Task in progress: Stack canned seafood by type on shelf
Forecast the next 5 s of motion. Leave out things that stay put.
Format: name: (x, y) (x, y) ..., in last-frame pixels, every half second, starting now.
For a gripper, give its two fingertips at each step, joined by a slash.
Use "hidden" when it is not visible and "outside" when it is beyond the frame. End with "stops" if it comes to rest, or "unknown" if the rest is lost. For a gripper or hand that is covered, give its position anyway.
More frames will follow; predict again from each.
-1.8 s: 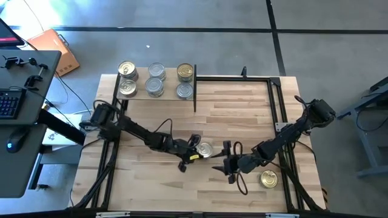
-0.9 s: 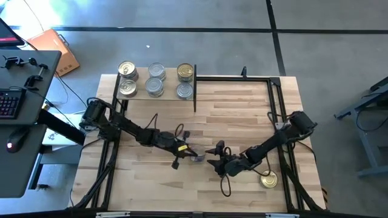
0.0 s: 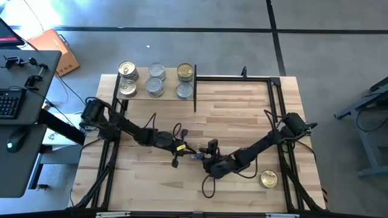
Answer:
silver can with blue label: (197, 151) (196, 148) (191, 145) (190, 145) (190, 146) (188, 151) (189, 151) stops
robot's left gripper: (196, 154)/(196, 154) (192, 152)/(191, 153) (198, 140)/(196, 150) (196, 144)/(195, 150) (191, 142)/(190, 149) (189, 147)/(187, 155) (189, 149)/(187, 156) (191, 141)/(190, 154) (197, 140)/(195, 152) (195, 144)/(193, 151) (191, 145)/(189, 152)
robot's right gripper: (200, 156)/(200, 150) (200, 152)/(201, 145) (198, 149)/(199, 143) (197, 153)/(198, 143) (205, 154)/(208, 142) (191, 157)/(194, 144) (189, 156)/(190, 149) (195, 153)/(197, 146) (194, 150)/(196, 143) (195, 151)/(196, 144) (192, 156)/(194, 148)

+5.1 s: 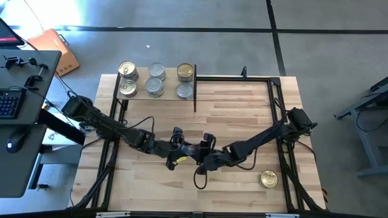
silver can with blue label: (192, 150) (179, 148) (156, 129) (136, 102) (129, 88) (128, 87) hidden hidden hidden hidden (126, 83)
robot's left gripper: (191, 146)/(189, 153) (187, 147)/(184, 154) (167, 116)/(166, 123) (142, 94)/(143, 101) (126, 82)/(129, 88) (128, 81)/(130, 88) (133, 82)/(135, 91) (132, 80)/(134, 90) (132, 78)/(133, 90) (133, 78)/(136, 90) (128, 61)/(135, 70)
robot's right gripper: (191, 156)/(193, 148) (191, 160)/(192, 147) (203, 150)/(208, 139) stops

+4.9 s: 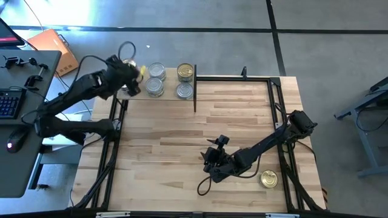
gold-lidded can: (269, 179) (269, 179) (269, 179) (269, 179) (269, 179) hidden hidden (241, 171) (216, 160) (215, 160) (204, 164)
robot's left gripper: (129, 65)/(136, 76) (128, 61)/(129, 62) (127, 64)/(127, 64) (128, 61)/(128, 61) (151, 79)/(151, 79) (169, 104)/(169, 104) (175, 117)/(175, 117) (181, 126)/(181, 126) (182, 136)/(182, 136) (188, 163)/(188, 163) (196, 166)/(196, 166)
robot's right gripper: (201, 152)/(207, 140) (201, 152)/(207, 141) (201, 152)/(207, 141) (201, 151)/(207, 140) (214, 167)/(217, 154) (263, 175)/(267, 169) (270, 173)/(270, 173) (242, 165)/(242, 165) (220, 156)/(220, 156) (227, 154)/(227, 154) (214, 165)/(214, 165)

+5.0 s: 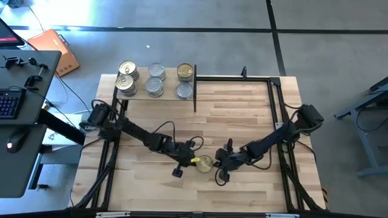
gold-lidded can: (204, 164) (202, 157) (202, 156) (202, 155) (201, 154) (200, 153) (199, 153) (198, 154) stops
robot's left gripper: (196, 166)/(196, 166) (196, 153)/(196, 153) (197, 155)/(197, 155) (197, 157)/(197, 157) (196, 161)/(196, 161) (199, 157)/(196, 163) (197, 153)/(193, 161) (197, 151)/(193, 158) (197, 150)/(194, 157) (194, 155)/(192, 159) (194, 153)/(193, 157)
robot's right gripper: (214, 165)/(214, 165) (208, 166)/(208, 166) (207, 172)/(206, 166) (203, 166)/(201, 160) (203, 162)/(203, 162) (199, 161)/(199, 160) (199, 160)/(199, 160) (197, 156)/(197, 156) (195, 156)/(195, 156) (199, 160)/(199, 159) (200, 162)/(200, 150)

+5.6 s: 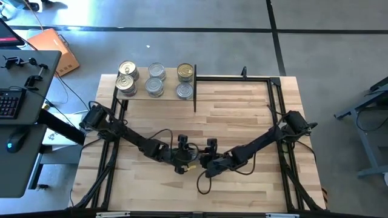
gold-lidded can: (195, 155) (194, 155) (192, 152) (189, 139) (188, 116) (187, 92) (187, 92) (187, 90) stops
robot's left gripper: (195, 149)/(194, 156) (198, 150)/(197, 158) (197, 152)/(196, 157) (189, 139)/(188, 144) (185, 97)/(186, 101) (188, 86)/(188, 92) (188, 86)/(187, 96) (184, 82)/(184, 94) (180, 80)/(180, 91) (178, 80)/(178, 91) (176, 82)/(177, 94)
robot's right gripper: (198, 157)/(199, 152) (199, 155)/(199, 150) (199, 156)/(200, 150) (209, 153)/(213, 143) stops

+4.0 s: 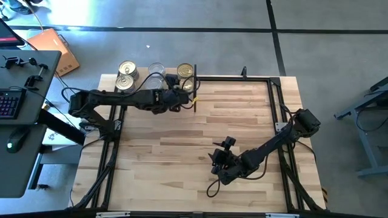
robot's left gripper: (180, 80)/(180, 91) (178, 80)/(178, 91) (176, 82)/(177, 94) (167, 99)/(170, 111) (169, 120)/(170, 131) (158, 114)/(159, 125) (156, 113)/(156, 124) (151, 113)/(152, 124) (151, 116)/(151, 127) (153, 127)/(153, 127) (153, 127)/(153, 127)
robot's right gripper: (209, 153)/(213, 143) (209, 153)/(213, 143) (209, 153)/(213, 143) (224, 153)/(227, 145) (229, 149)/(229, 146) (237, 141)/(237, 139) (240, 130)/(240, 130) (241, 130)/(241, 130) (241, 131)/(241, 131) (241, 131)/(241, 131) (241, 134)/(241, 134)

